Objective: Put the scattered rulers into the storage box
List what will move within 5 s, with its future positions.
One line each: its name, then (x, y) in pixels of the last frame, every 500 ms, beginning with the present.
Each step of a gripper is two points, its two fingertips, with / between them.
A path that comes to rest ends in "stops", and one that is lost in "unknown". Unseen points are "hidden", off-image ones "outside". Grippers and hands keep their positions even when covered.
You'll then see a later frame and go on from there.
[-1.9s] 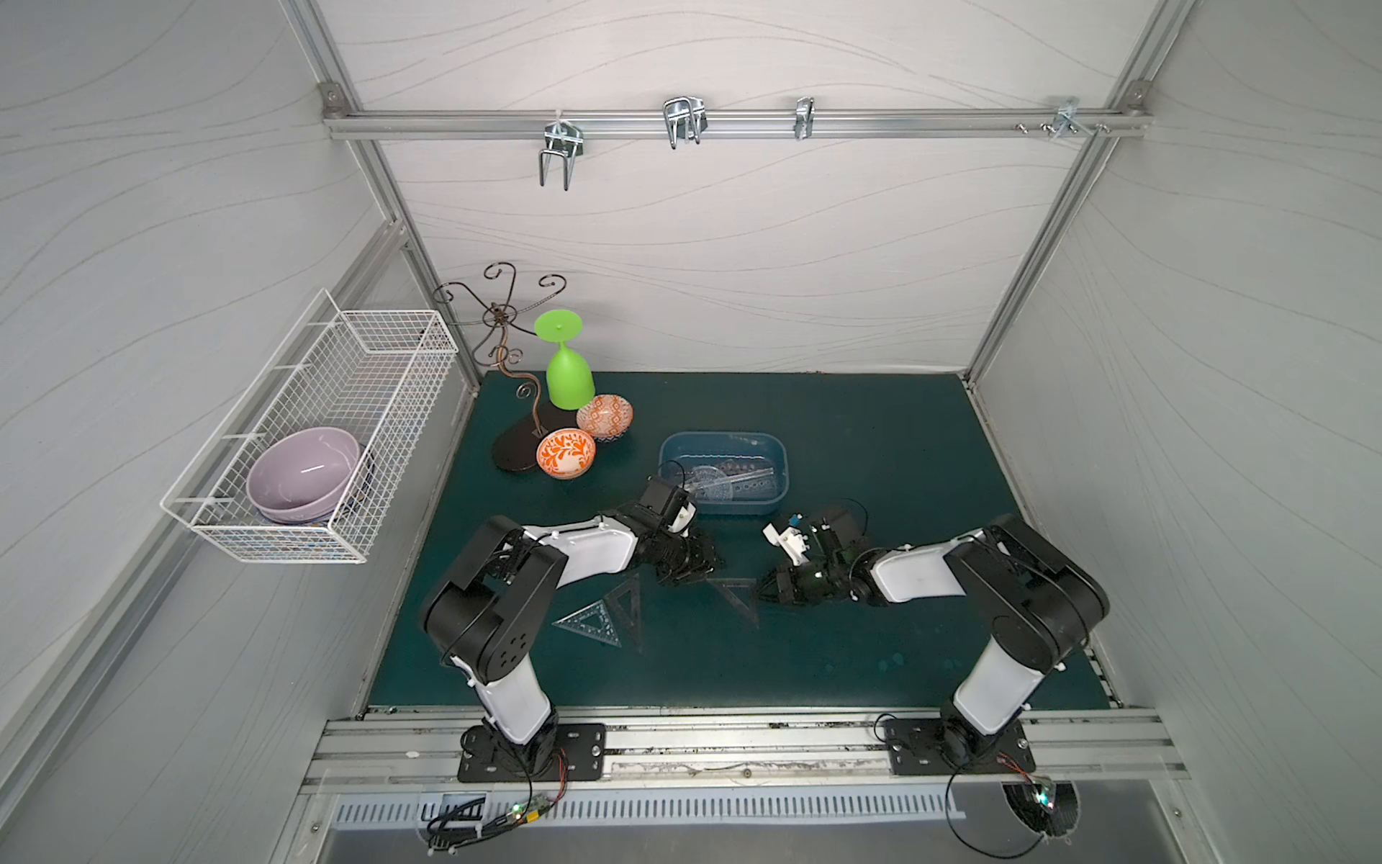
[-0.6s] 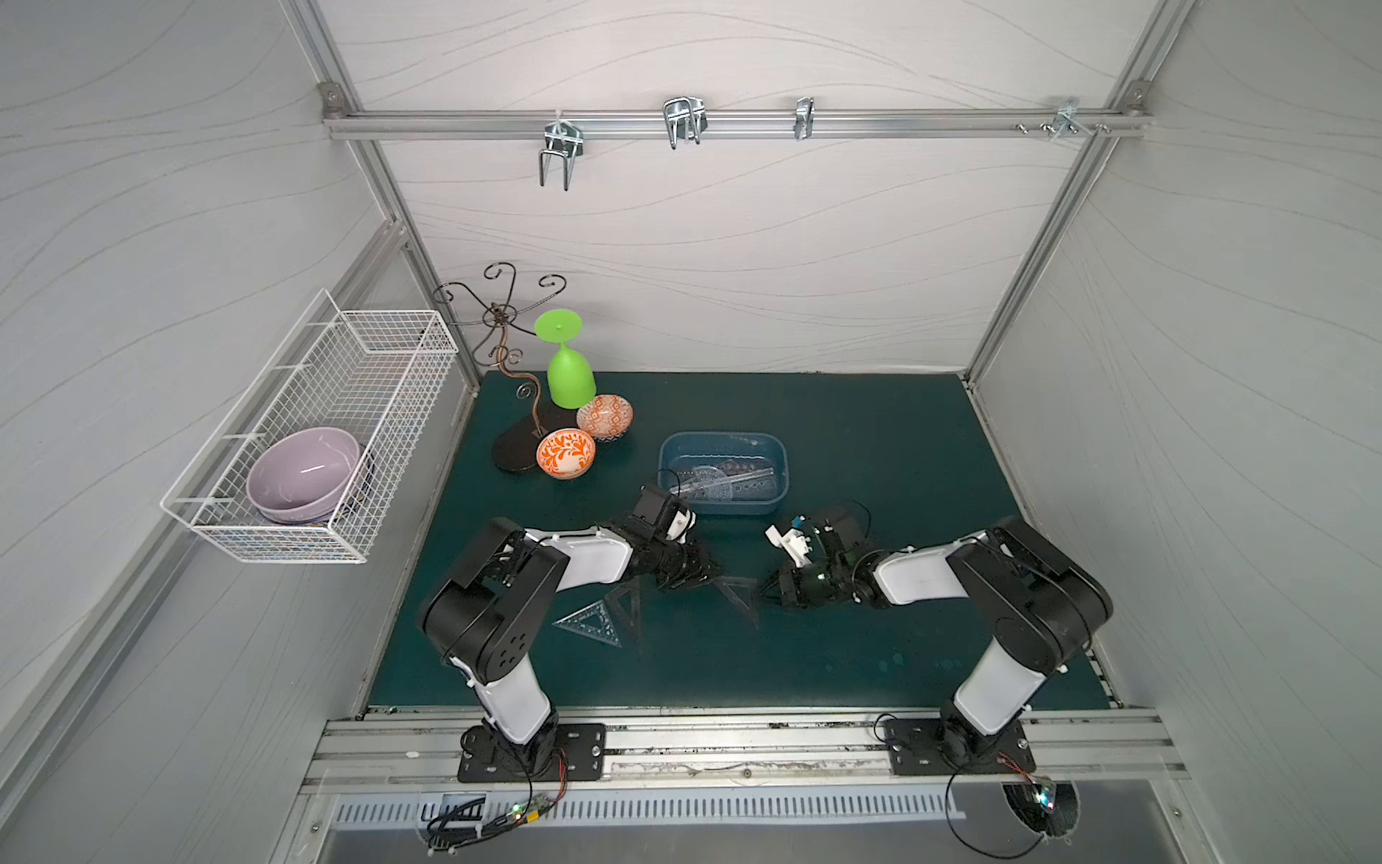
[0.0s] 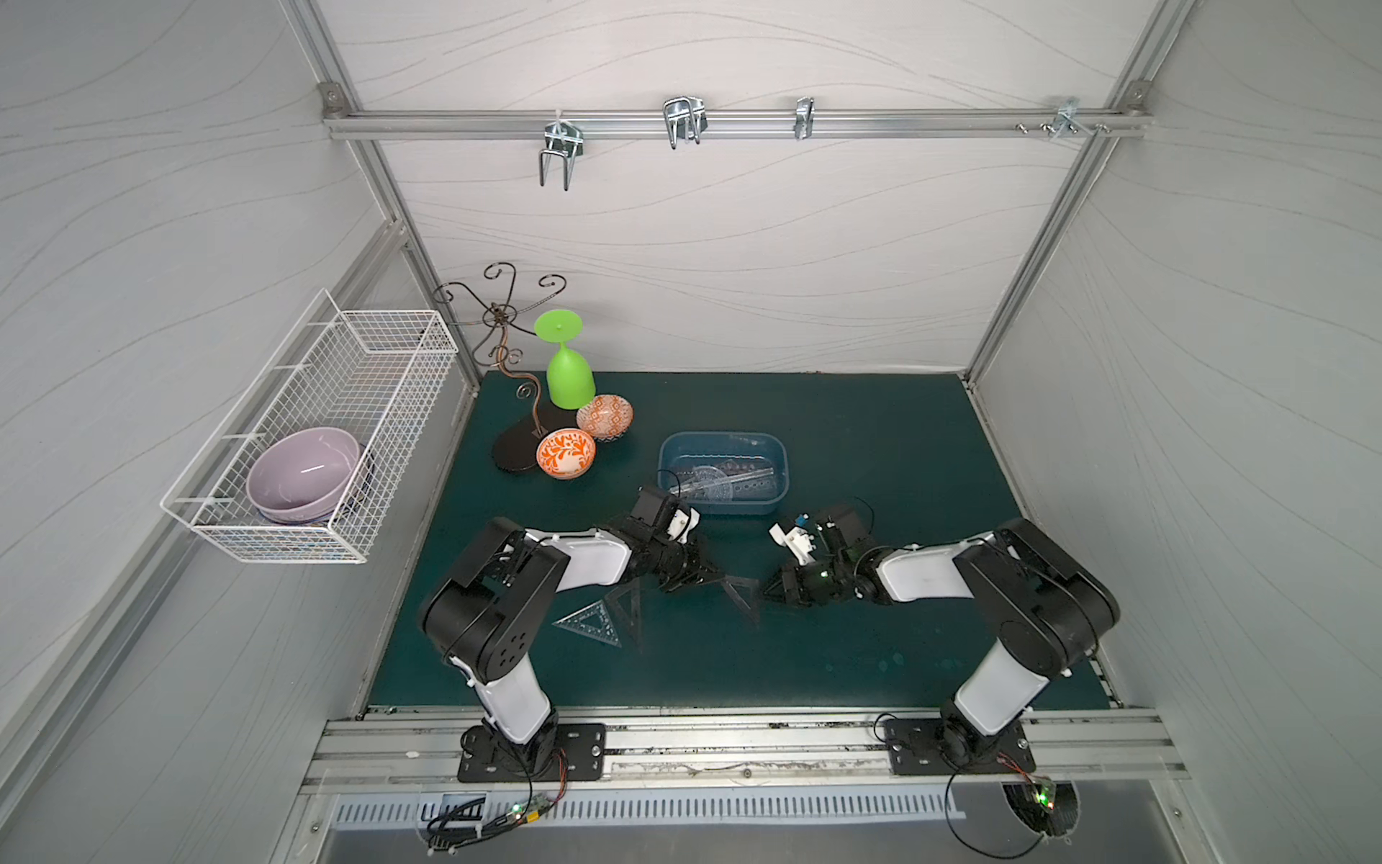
dark translucent set square: (743, 592) (756, 575) (754, 562) (750, 470) (720, 460) (720, 469) stops
narrow dark set square: (628, 607) (628, 607) (628, 607) (628, 607) (628, 607) (628, 607) (628, 607) (628, 607) (628, 607) (645, 609) (686, 606)
left gripper: (726, 572)/(721, 577) (739, 546)/(734, 553) (734, 534)/(732, 540) (698, 496)/(689, 509) (665, 507)/(656, 521) (657, 510)/(648, 523) (632, 528)/(624, 541) (602, 550)/(593, 565) (593, 559)/(584, 574) (597, 558)/(587, 573) (614, 563)/(603, 578)
right gripper: (760, 585)/(769, 598) (773, 540)/(777, 555) (756, 546)/(760, 557) (767, 464)/(769, 471) (720, 449)/(724, 455) (701, 467)/(709, 475) (678, 515)/(690, 528) (650, 571)/(668, 589) (626, 593)/(645, 612) (632, 599)/(652, 618) (677, 599)/(697, 618)

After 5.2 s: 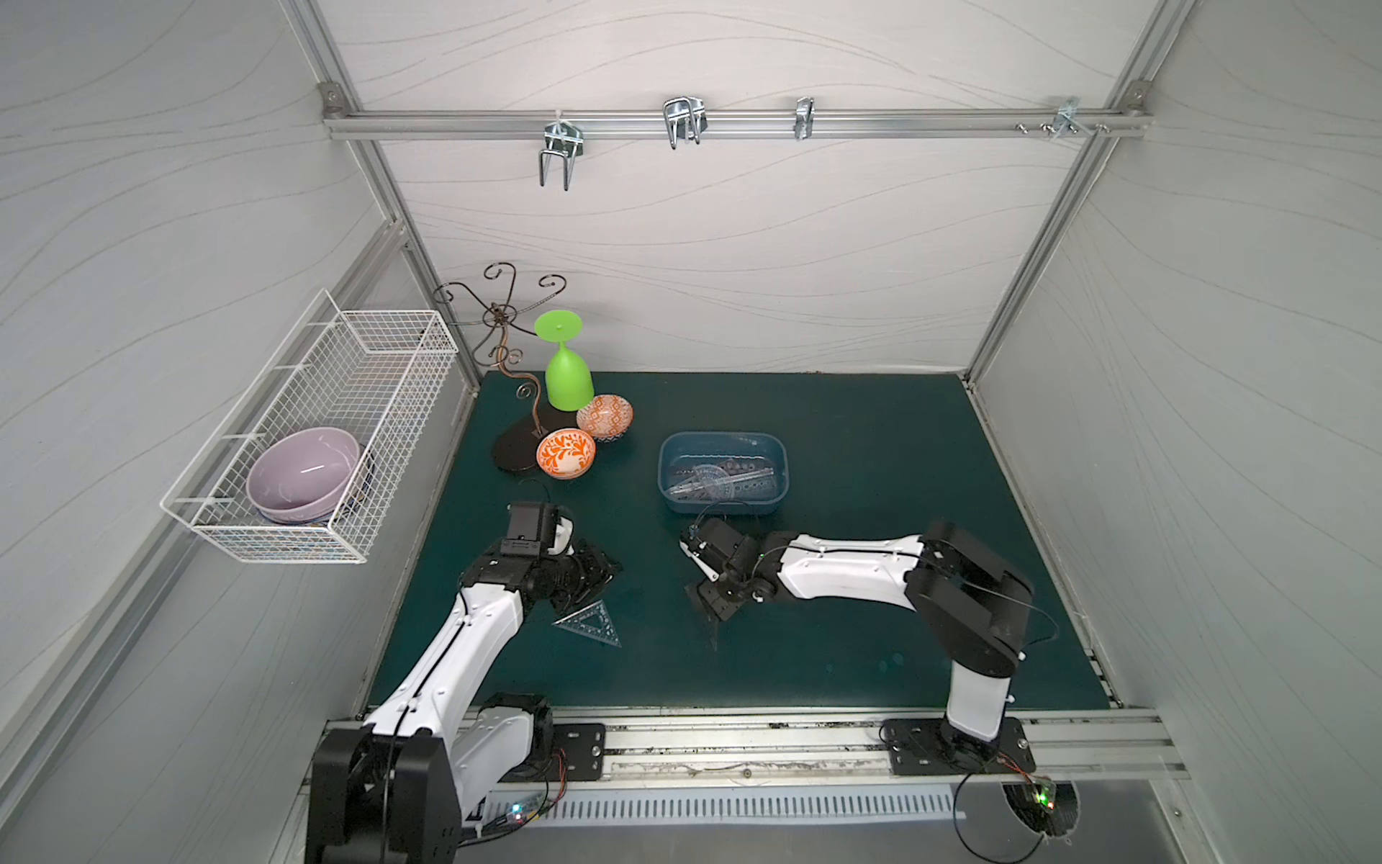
narrow dark set square: (704, 605) (708, 605) (711, 598) (719, 580) stops
left gripper: (622, 566)/(611, 581) (646, 569)/(634, 582) (642, 565)/(631, 578) (659, 566)/(648, 579) (693, 559)/(683, 571) (708, 558)/(700, 569) (708, 561)/(699, 572) (705, 560)/(697, 571) stops
right gripper: (697, 598)/(717, 618) (696, 611)/(713, 626) (695, 623)/(713, 635) (723, 595)/(738, 608) (748, 568)/(760, 580) (756, 561)/(767, 572) (756, 559)/(767, 572) (756, 559)/(767, 572) (758, 559)/(769, 572) (771, 559)/(780, 572) (760, 561)/(768, 573)

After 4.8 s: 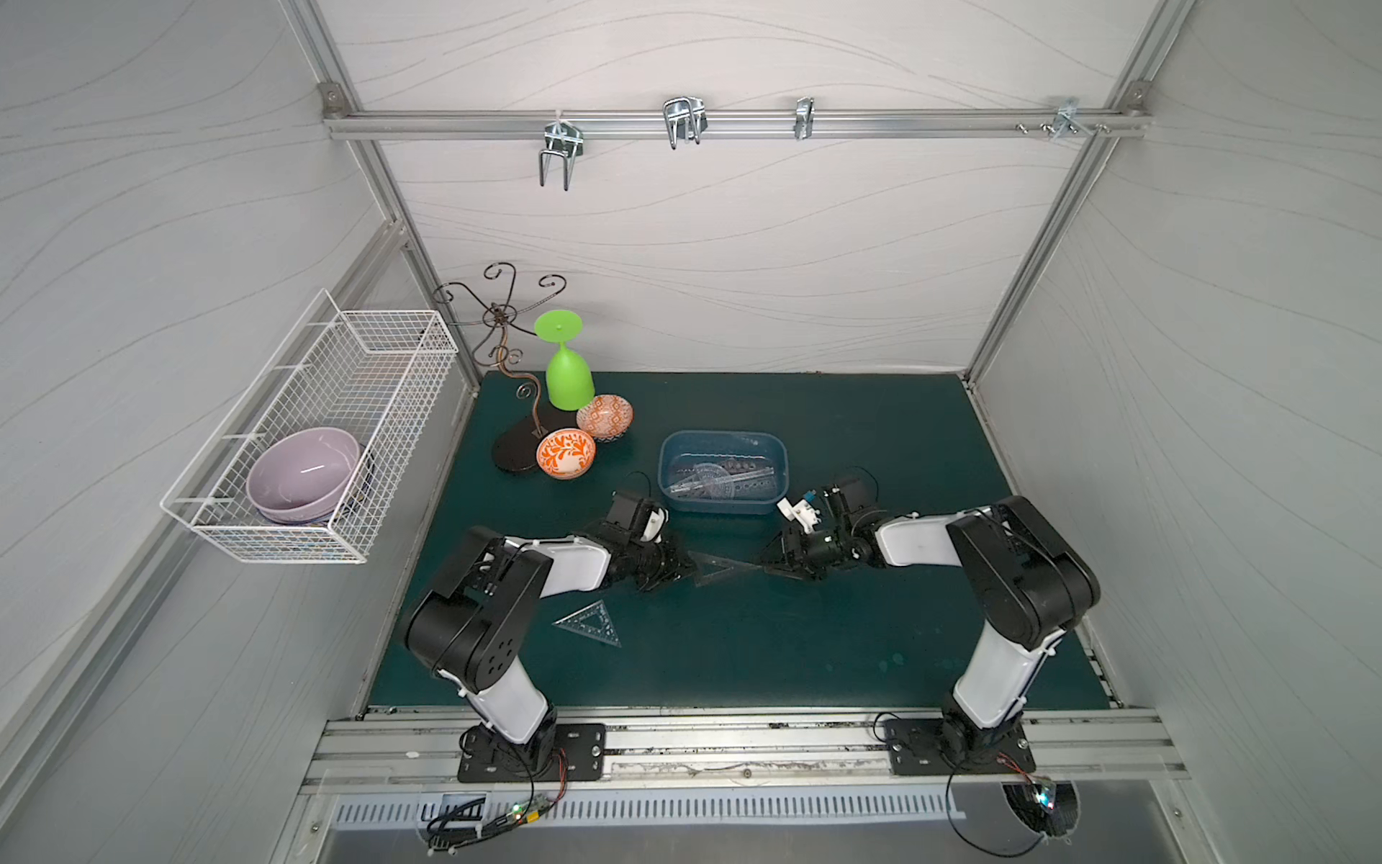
narrow dark set square: (723, 570) (721, 569) (719, 568) (710, 495) (703, 458) (708, 466) stops
left gripper: (697, 564)/(691, 575) (696, 564)/(690, 575) (689, 562)/(680, 575) (654, 526)/(645, 539) (630, 509)/(621, 522) (627, 525)/(614, 538) (627, 564)/(608, 579) (631, 600)/(607, 619) (633, 606)/(607, 625) (633, 609)/(607, 626) (650, 604)/(626, 621)
right gripper: (762, 562)/(771, 575) (755, 560)/(763, 571) (749, 559)/(754, 566) (734, 487)/(739, 493) (725, 445)/(730, 452) (731, 437)/(738, 446) (739, 468)/(749, 479) (748, 504)/(759, 516) (753, 495)/(764, 508) stops

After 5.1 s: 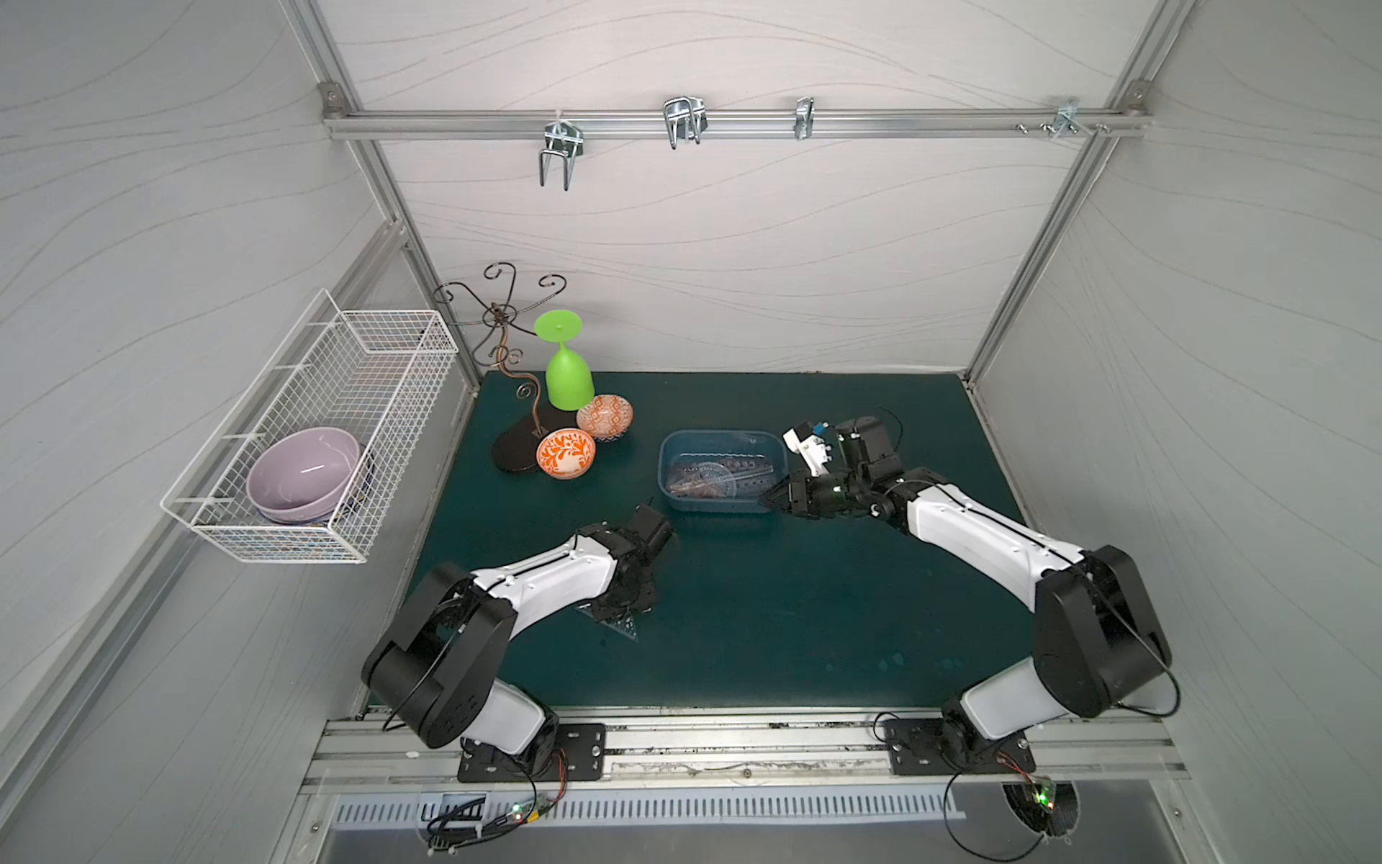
clear set square: (613, 616) (656, 603) (681, 595) (685, 594) (685, 594) (685, 594) (685, 594) (691, 581) (700, 554) (700, 518) (700, 511)
left gripper: (652, 603)/(628, 620) (690, 590)/(666, 607) (649, 575)/(634, 591) (645, 573)/(634, 588) (655, 574)/(646, 587) (660, 572)/(650, 585) (669, 572)/(659, 583) (676, 563)/(670, 570) (680, 540)/(675, 547) (678, 507)/(674, 516) (679, 506)/(674, 516)
right gripper: (760, 497)/(771, 510) (769, 506)/(778, 519) (712, 559)/(723, 571) (697, 573)/(708, 585) (698, 575)/(709, 588) (700, 575)/(711, 588) (702, 575)/(713, 588) (713, 560)/(723, 574) (724, 530)/(732, 546) (721, 527)/(727, 543) (722, 521)/(726, 529)

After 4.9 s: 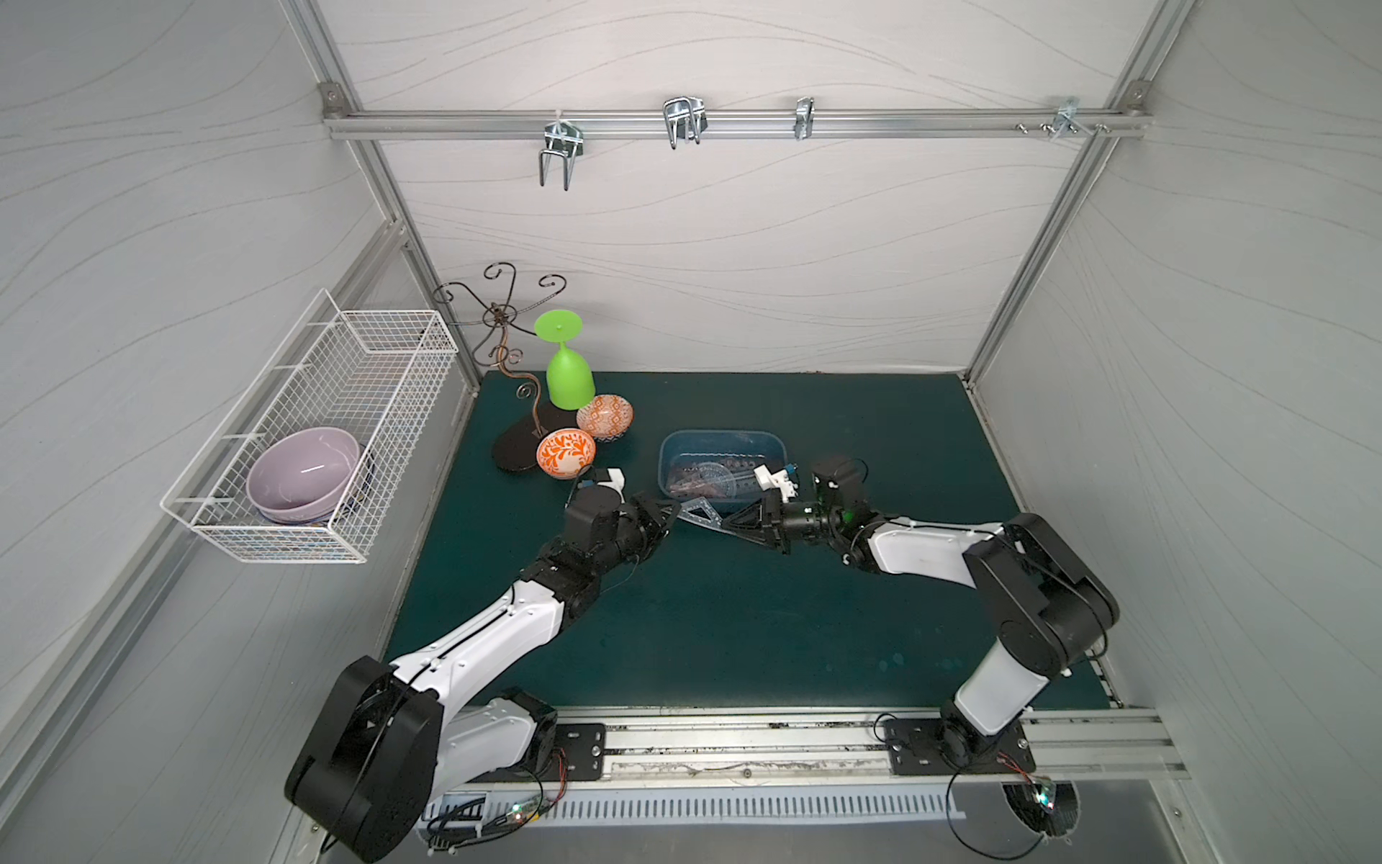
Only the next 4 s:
clear set square: (700, 514) (700, 495) (706, 458) (704, 467) (697, 477) stops
left gripper: (678, 505)/(674, 514) (685, 510)/(678, 527) (656, 516)/(650, 534) (659, 521)/(652, 538) (659, 521)/(652, 538) (648, 520)/(643, 540) (598, 538)/(595, 571) (598, 513)/(597, 546) (595, 497)/(595, 527)
right gripper: (721, 525)/(726, 534) (728, 497)/(730, 503) (728, 449)/(732, 456) (723, 456)/(728, 462) (715, 464)/(723, 475) (734, 461)/(744, 476) (821, 489)/(826, 515) (857, 496)/(859, 528) (865, 493)/(867, 526)

